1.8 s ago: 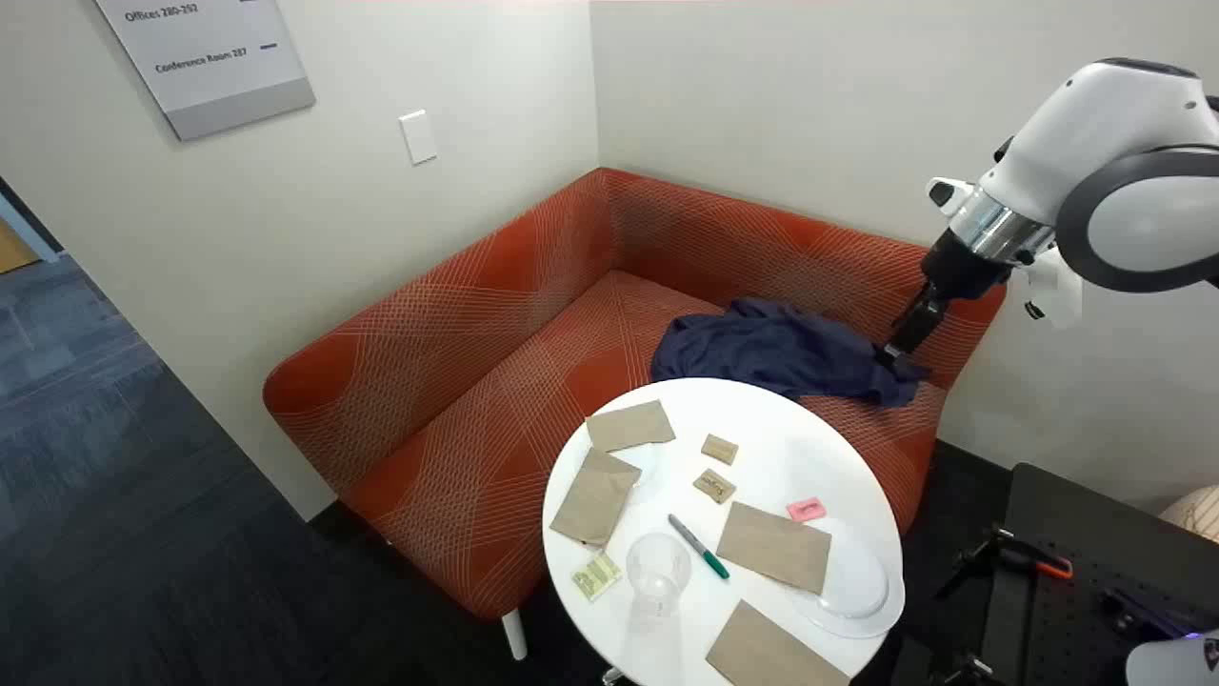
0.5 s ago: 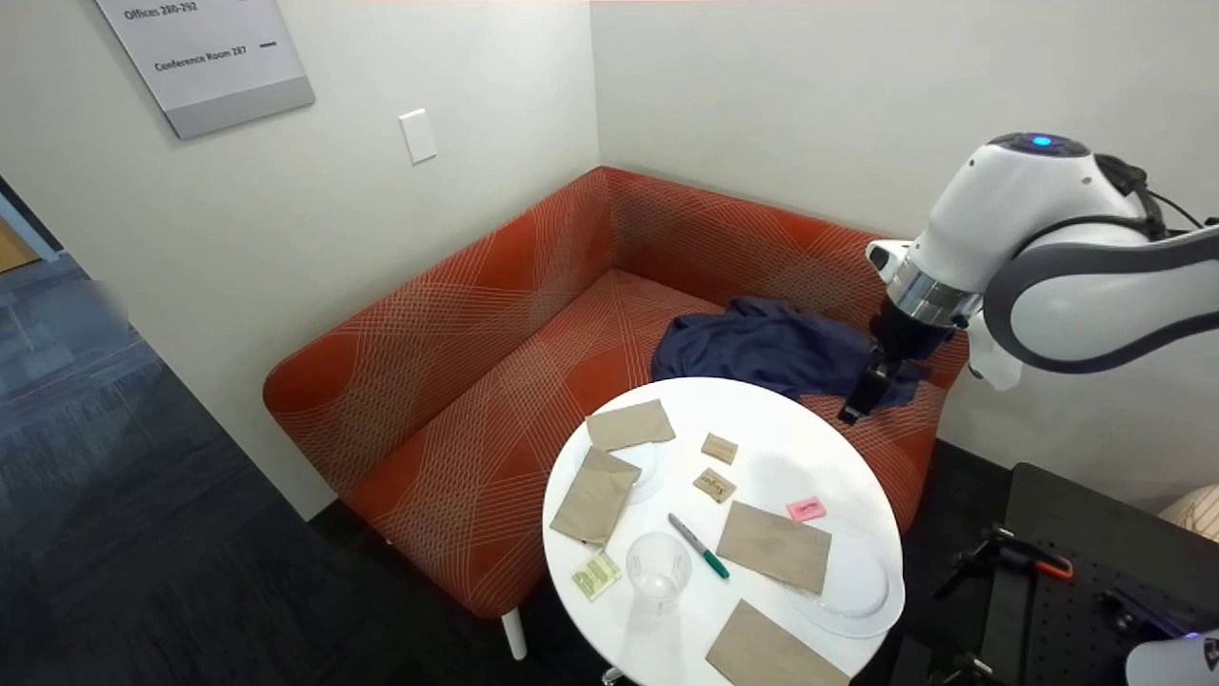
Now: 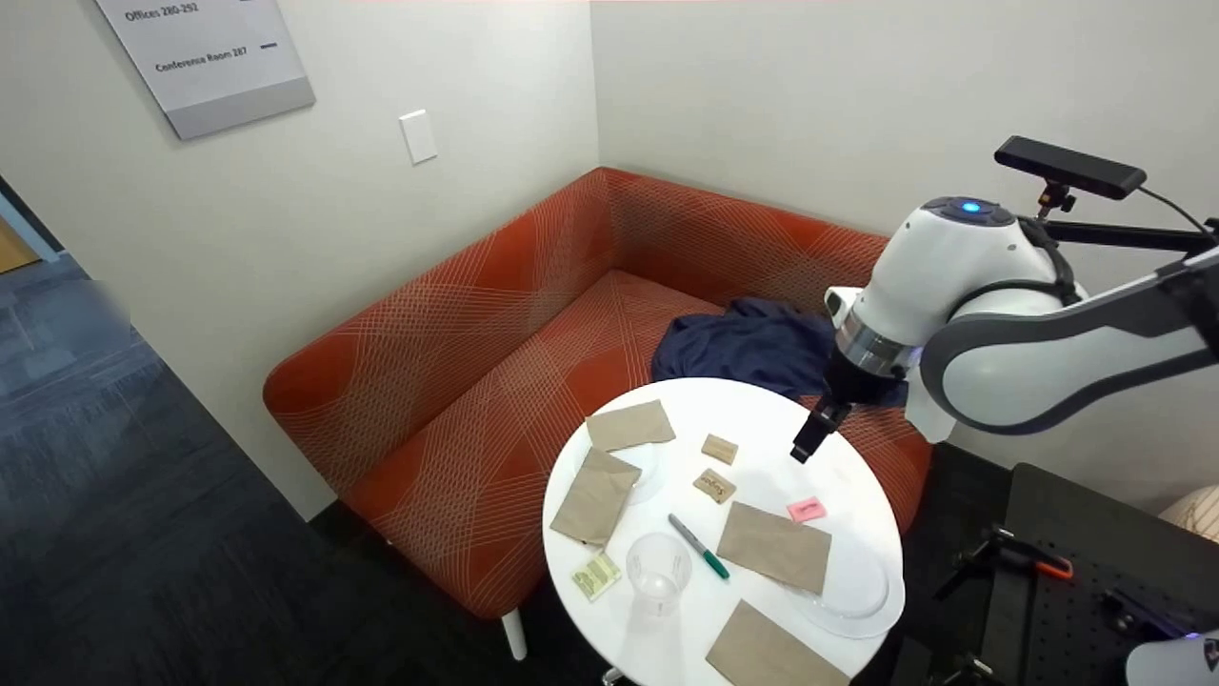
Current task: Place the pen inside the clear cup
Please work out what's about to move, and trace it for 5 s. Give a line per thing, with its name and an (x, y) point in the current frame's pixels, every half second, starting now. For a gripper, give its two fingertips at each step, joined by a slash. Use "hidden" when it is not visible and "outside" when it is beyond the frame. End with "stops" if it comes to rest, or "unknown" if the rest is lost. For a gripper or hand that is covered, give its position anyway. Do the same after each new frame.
green-capped pen: (699, 547) (699, 547) (699, 547) (699, 547) (699, 547) (699, 547) (701, 545) (703, 543) (706, 528) (710, 494) (719, 471)
gripper: (825, 420)/(799, 455) (777, 447)/(741, 477) (742, 470)/(703, 500) (721, 488)/(683, 518) (708, 492)/(671, 521) (709, 500)/(672, 530) (710, 507)/(676, 535) (700, 521)/(686, 533) (693, 521)/(688, 525) (686, 483)/(681, 489) (708, 443)/(704, 450)

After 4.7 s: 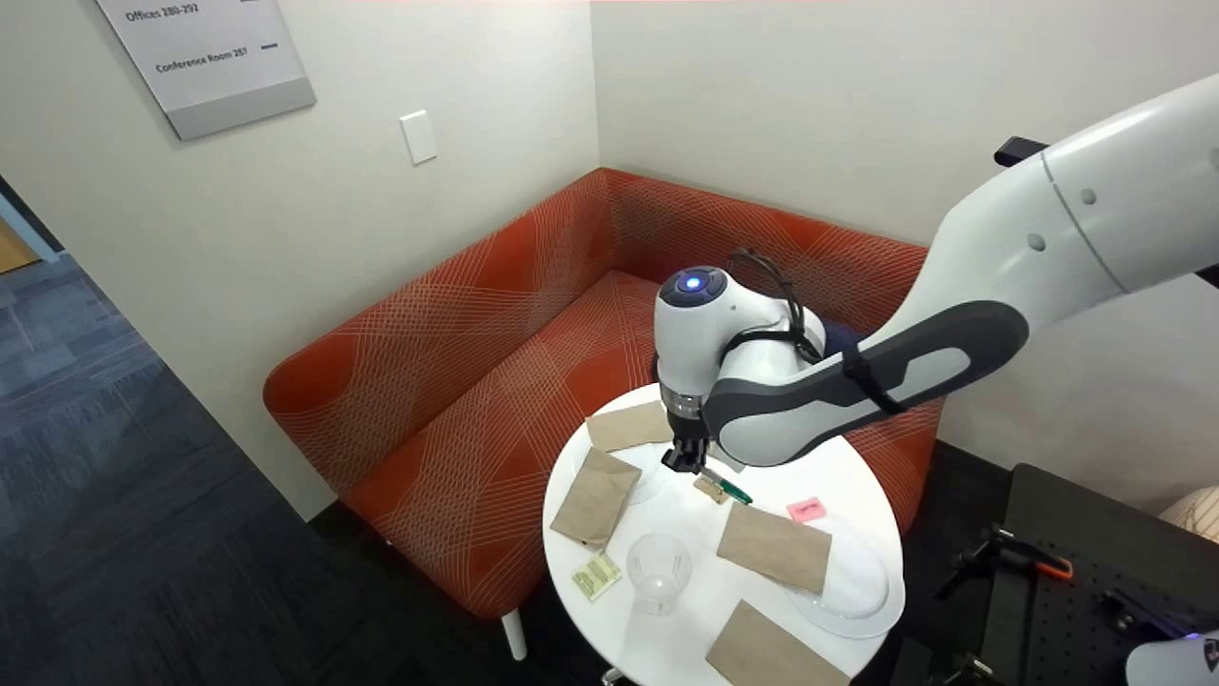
green-capped pen: (712, 478) (724, 464) (736, 450) (725, 457) (696, 472) (685, 479) (678, 492) (673, 504) (666, 510) (661, 515) (658, 520)
gripper: (696, 462)/(692, 468) (712, 433)/(708, 440) (716, 433)/(712, 440) (703, 443)/(700, 450) (674, 462)/(673, 469) (664, 470)/(665, 477) (658, 487)/(661, 493) (657, 502)/(662, 508) (647, 508)/(653, 513) (644, 514)/(652, 519) (653, 519)/(662, 523)

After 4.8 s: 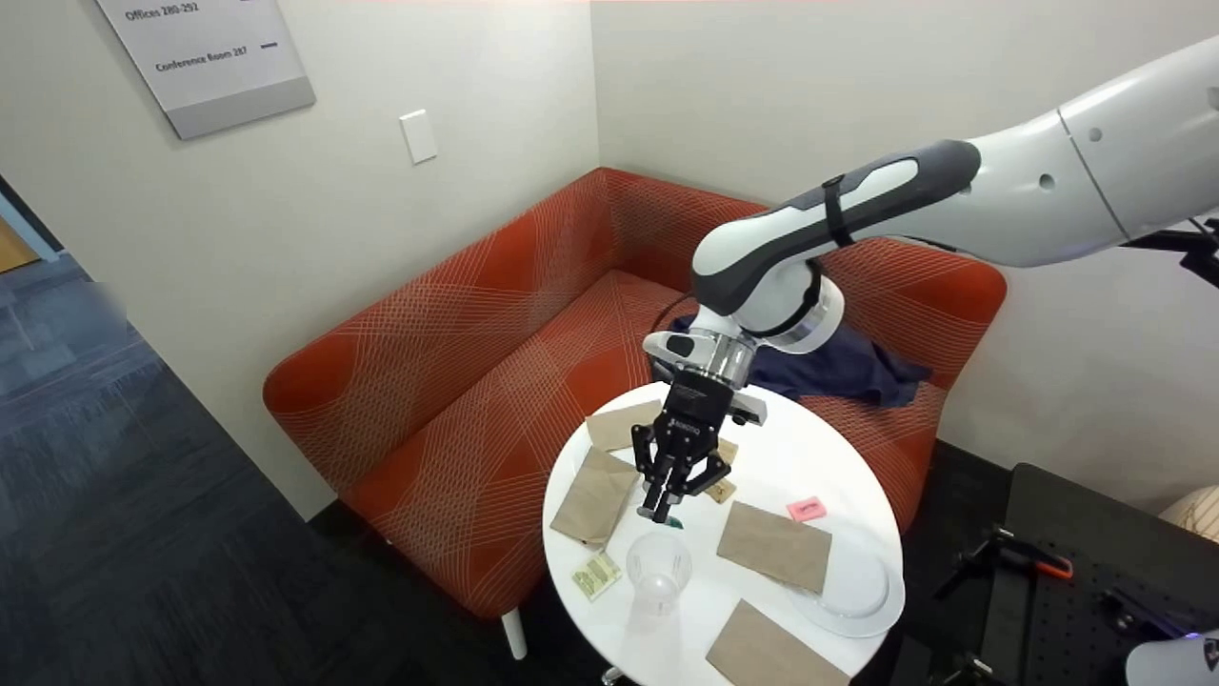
green-capped pen: (659, 518) (658, 522) (656, 526) (655, 530) (655, 542) (655, 554) (649, 562) (651, 562) (653, 562) (650, 582) (653, 583)
gripper: (647, 516)/(656, 521) (655, 520)/(664, 525) (649, 522)/(658, 526) (648, 528)/(657, 533) (653, 545)/(663, 550) (649, 554)/(658, 558) (643, 563)/(652, 567) (644, 561)/(653, 565) (647, 562)/(655, 566) (638, 558)/(666, 572) (626, 542)/(682, 569)

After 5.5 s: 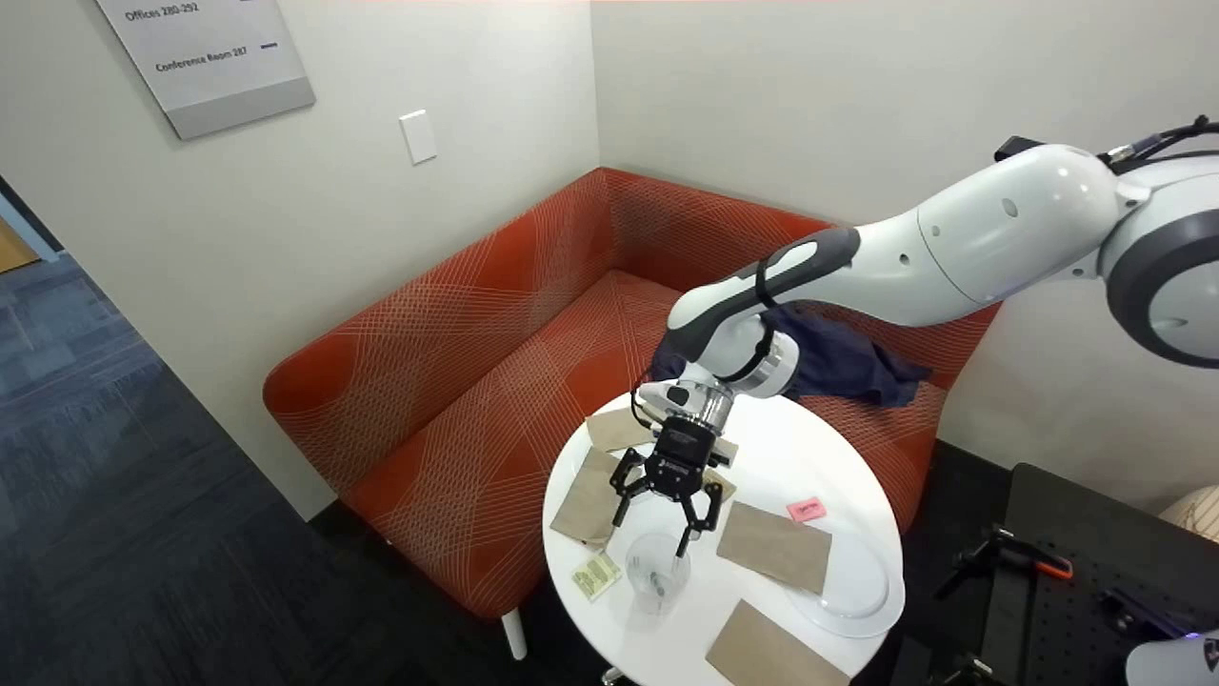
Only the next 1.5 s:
gripper: (619, 527)/(677, 556) (618, 511)/(681, 542) (626, 496)/(696, 531) (640, 485)/(715, 524)

